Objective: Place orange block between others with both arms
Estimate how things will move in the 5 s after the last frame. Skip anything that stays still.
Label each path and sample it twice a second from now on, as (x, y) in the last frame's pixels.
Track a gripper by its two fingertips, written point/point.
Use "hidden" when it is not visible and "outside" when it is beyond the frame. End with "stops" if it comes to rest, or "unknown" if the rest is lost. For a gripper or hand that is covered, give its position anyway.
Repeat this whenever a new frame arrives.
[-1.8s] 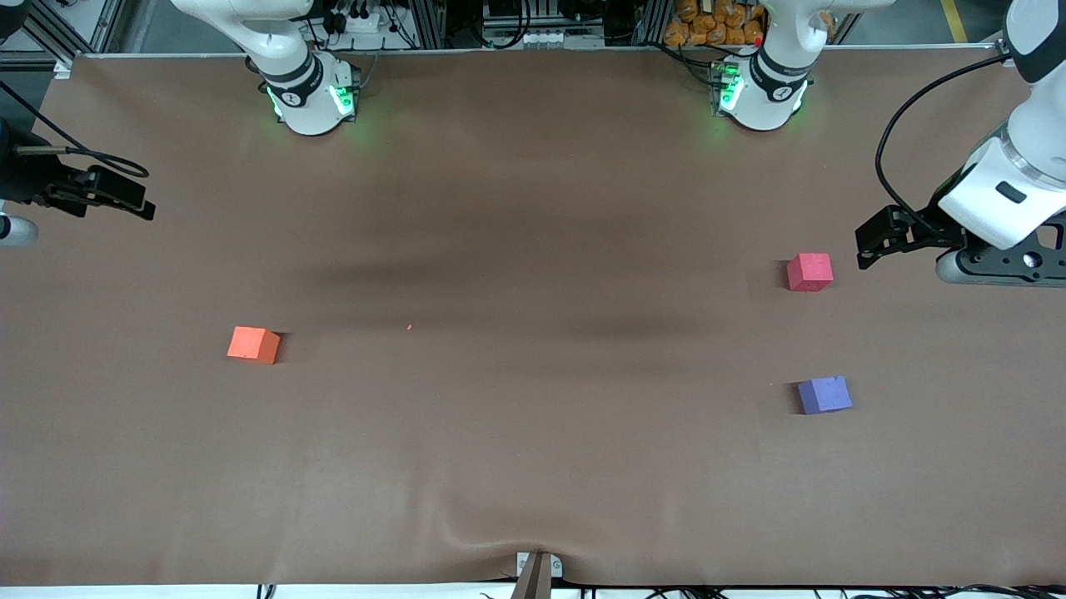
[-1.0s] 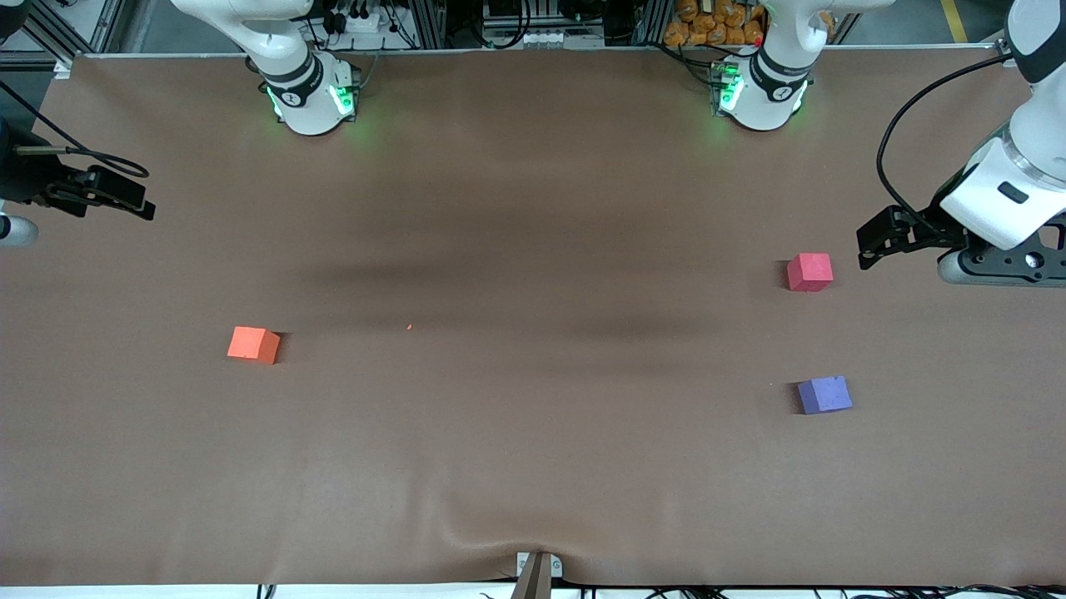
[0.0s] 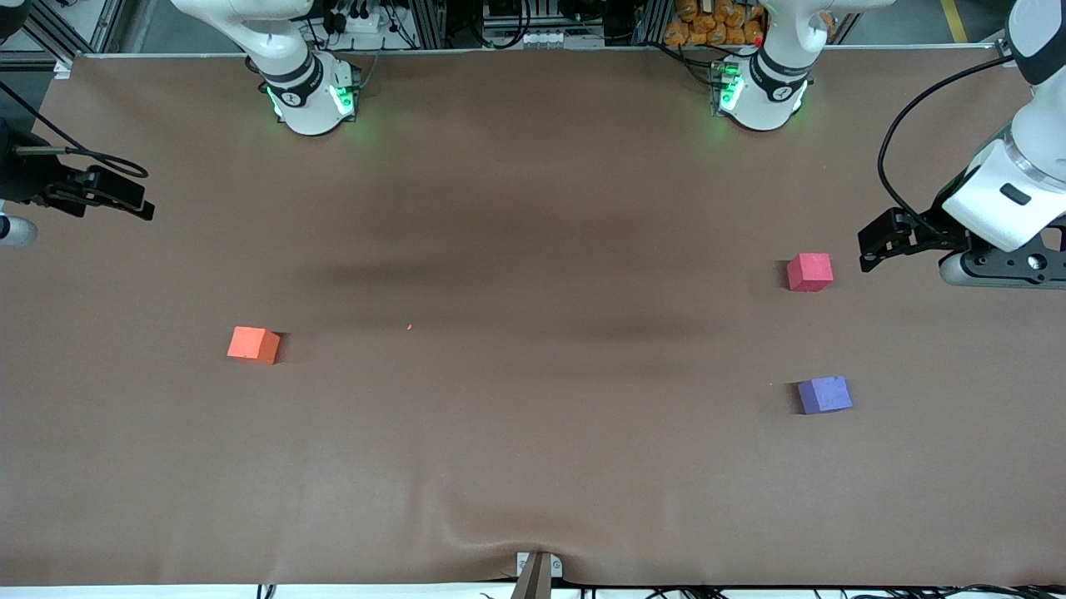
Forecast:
robot's right gripper: (88, 211)/(150, 214) (96, 226)/(156, 230) (133, 277)/(188, 282) (172, 326)/(220, 333) (201, 337)/(245, 343) (217, 338)/(260, 344) (225, 339)/(268, 344) (230, 345)/(272, 348) (238, 344)/(274, 345) (244, 345)/(269, 346) (237, 360)/(264, 360)

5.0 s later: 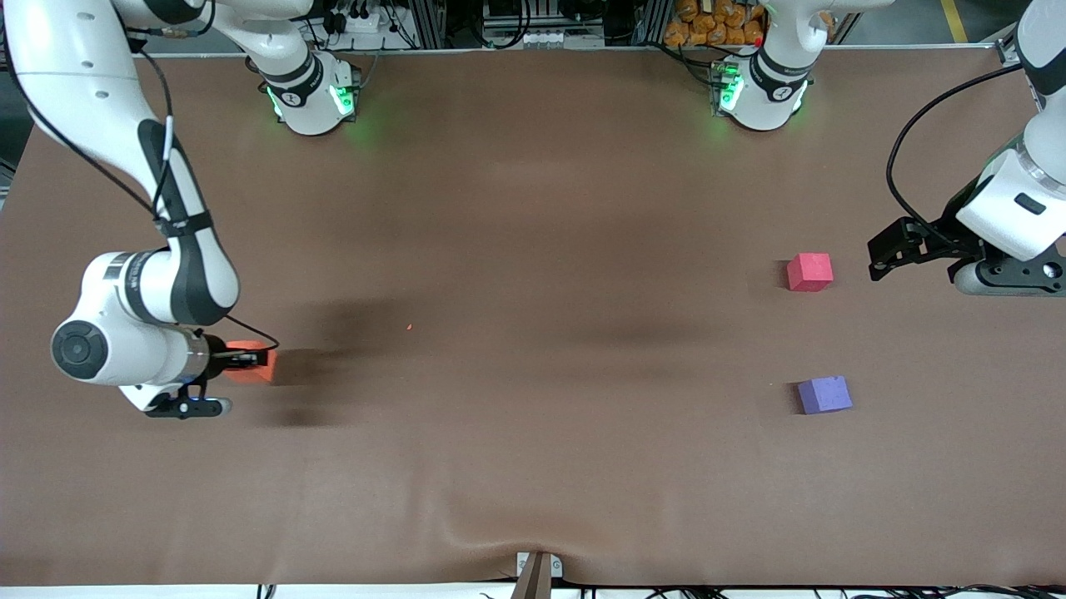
orange block: (248, 361) (344, 363) (414, 346) (471, 331) (507, 324) (519, 327) (520, 328) (520, 328) (520, 328) hidden hidden
robot's left gripper: (875, 275)/(947, 277) (875, 276)/(946, 277) (871, 275)/(943, 277) (824, 271)/(890, 278) (725, 313)/(774, 320) (612, 324)/(659, 336) (614, 335)/(661, 342) (583, 322)/(628, 320) (515, 312)/(560, 310) (501, 328)/(544, 327) (503, 335)/(538, 334)
robot's right gripper: (236, 360)/(263, 360) (333, 361)/(359, 361) (406, 348)/(431, 349) (464, 318)/(489, 319) (497, 319)/(523, 319) (499, 319)/(534, 320) (473, 338)/(514, 342) (324, 327)/(367, 340) (204, 303)/(252, 321) (127, 267)/(182, 286) (91, 253)/(150, 268)

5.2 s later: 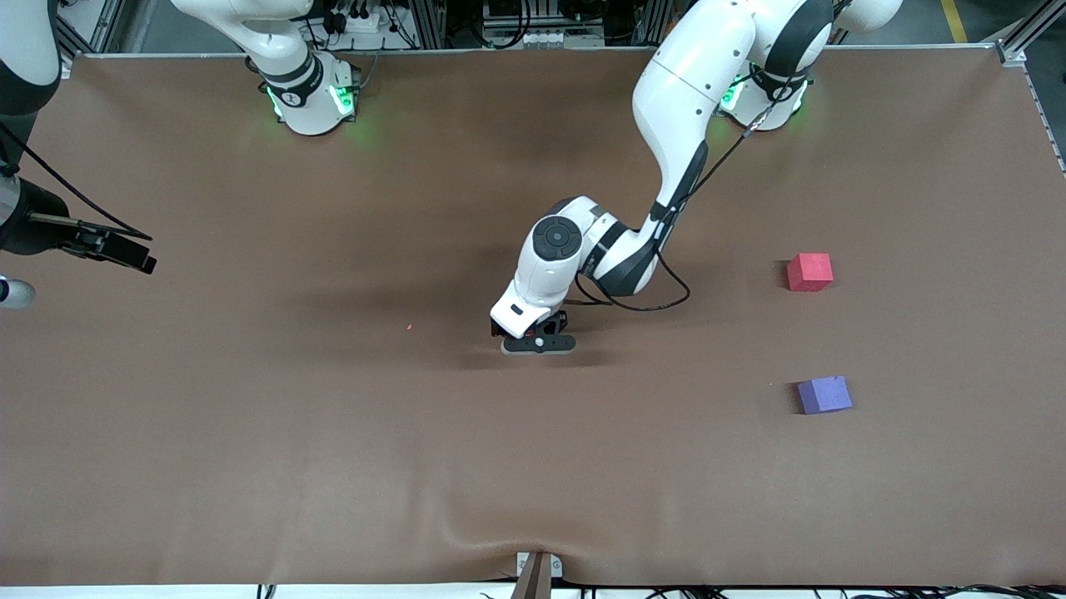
orange block: hidden (585, 347) (692, 371) (776, 354) (830, 328) (823, 331) (815, 334) stops
robot's left gripper: (507, 338)/(534, 337) (568, 361)/(595, 355) (683, 383)/(710, 374) (761, 367)/(789, 360) (819, 338)/(848, 334) (810, 332)/(837, 330) (810, 344)/(836, 343) (800, 346)/(825, 345) (794, 352)/(838, 353) (816, 313)/(873, 318) (876, 262)/(946, 269)
robot's right gripper: (92, 252)/(151, 267) (92, 250)/(152, 264) (82, 251)/(143, 262) (83, 247)/(144, 258) (75, 239)/(138, 248) (69, 231)/(132, 238) (108, 219)/(169, 220) (109, 219)/(169, 219) stops

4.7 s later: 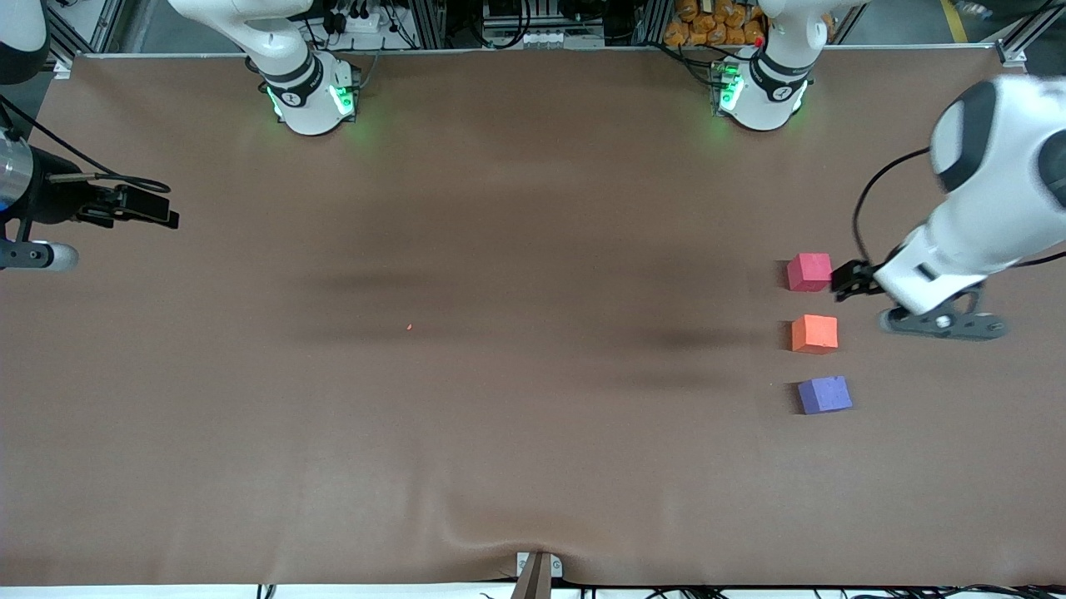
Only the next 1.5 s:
robot's left gripper: (841, 296)/(904, 301) (884, 246)/(956, 254) (882, 217)/(957, 227) (886, 200)/(961, 209)

